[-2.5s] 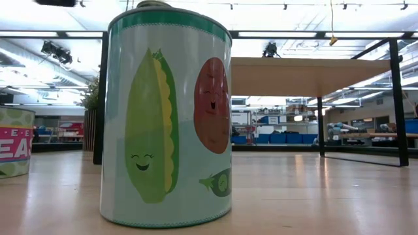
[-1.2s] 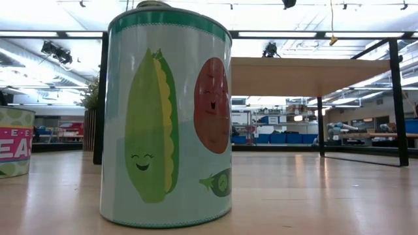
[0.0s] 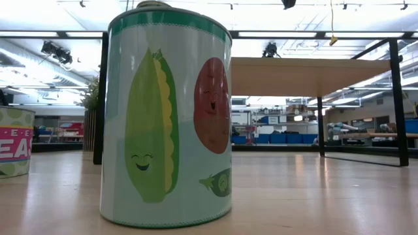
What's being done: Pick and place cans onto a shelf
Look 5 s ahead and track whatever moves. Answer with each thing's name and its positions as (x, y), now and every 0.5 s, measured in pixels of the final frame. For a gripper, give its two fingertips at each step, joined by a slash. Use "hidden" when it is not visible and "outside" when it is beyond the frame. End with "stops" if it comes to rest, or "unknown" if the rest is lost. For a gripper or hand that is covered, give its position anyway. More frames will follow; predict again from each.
robot's left gripper: outside outside outside outside outside (206, 7)/outside (205, 42)/(213, 23) (202, 54)/(207, 36) (209, 54)/(213, 34) (207, 55)/(210, 40) (207, 55)/(211, 38)

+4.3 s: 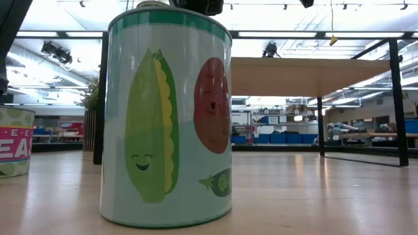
robot's left gripper: (207, 55)/(210, 39) (207, 55)/(211, 38) (205, 56)/(211, 43) (205, 48)/(209, 35) (205, 22)/(211, 6) (184, 11)/outside outside outside outside outside outside
robot's right gripper: outside outside outside outside outside/(265, 3) (237, 30)/(244, 45) (220, 53)/(228, 62) (218, 49)/(225, 58) (241, 21)/(245, 36) (254, 6)/(253, 26) outside/(256, 22)

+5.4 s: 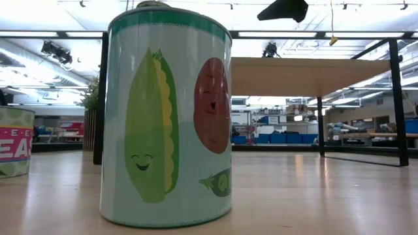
yellow can with teal top: hidden hidden hidden hidden hidden hidden hidden hidden (226, 10) (215, 30) (217, 31)
robot's left gripper: outside outside outside outside outside outside outside outside (216, 13)/outside (208, 36)/(215, 11) (210, 37)/(213, 11)
robot's right gripper: outside/(258, 19) outside/(259, 20) outside/(259, 20) outside/(259, 20) outside/(259, 20) outside/(259, 20) outside/(261, 16) outside/(269, 10) outside/(284, 23) (268, 3)/(268, 32) (245, 4)/(247, 34)

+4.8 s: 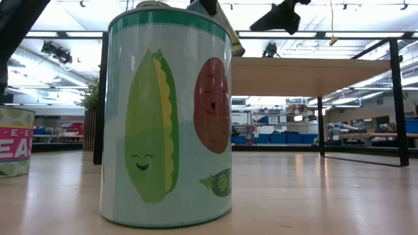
yellow can with teal top: (216, 31) (219, 31) (219, 31) (220, 31) (221, 31) (222, 31) (221, 31) (204, 31) (197, 31) stops
robot's left gripper: (209, 38)/(214, 12) (209, 37)/(211, 12) (201, 32)/(201, 7) (199, 24)/outside (199, 24)/outside (203, 24)/outside (199, 10)/outside outside outside outside outside
robot's right gripper: outside/(251, 30) (241, 12)/(244, 41) (240, 28)/(247, 50) (238, 35)/(246, 54) (251, 32)/(256, 52) (254, 28)/(258, 48) (248, 38)/(255, 55) (232, 44)/(240, 60) (225, 48)/(237, 59) (214, 52)/(225, 64) (218, 52)/(227, 61)

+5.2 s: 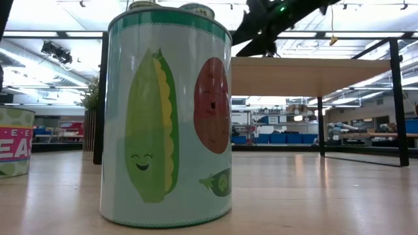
robot's left gripper: outside outside outside (26, 4)/outside outside outside outside outside outside outside (248, 38)/(260, 22)
robot's right gripper: (227, 44)/(236, 55) outside/(258, 25) outside outside outside outside outside outside outside outside outside/(315, 7)

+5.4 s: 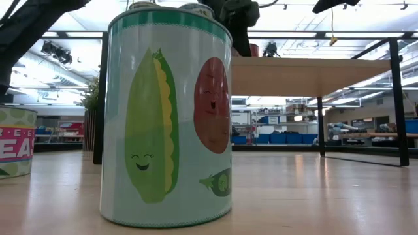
green peas can with pink label: (4, 142) (4, 142) (4, 142) (4, 142) (4, 142) (4, 142) (4, 142) (4, 142) (4, 142) (4, 128) (5, 73)
short red can: (244, 52) (243, 59) (245, 59) (245, 59) (229, 59) stops
robot's left gripper: (241, 66)/(249, 56) (237, 67)/(243, 57) (235, 43)/(243, 28) (234, 5)/outside outside outside outside outside outside (25, 142)/outside (40, 44)/outside
robot's right gripper: outside/(314, 13) outside/(305, 13) (294, 18)/(295, 39) (269, 58)/(273, 66) (246, 68)/(251, 75) (258, 30)/(262, 42) (260, 12)/(265, 29) outside/(260, 14) outside/(258, 8) outside/(259, 9) outside/(262, 11)

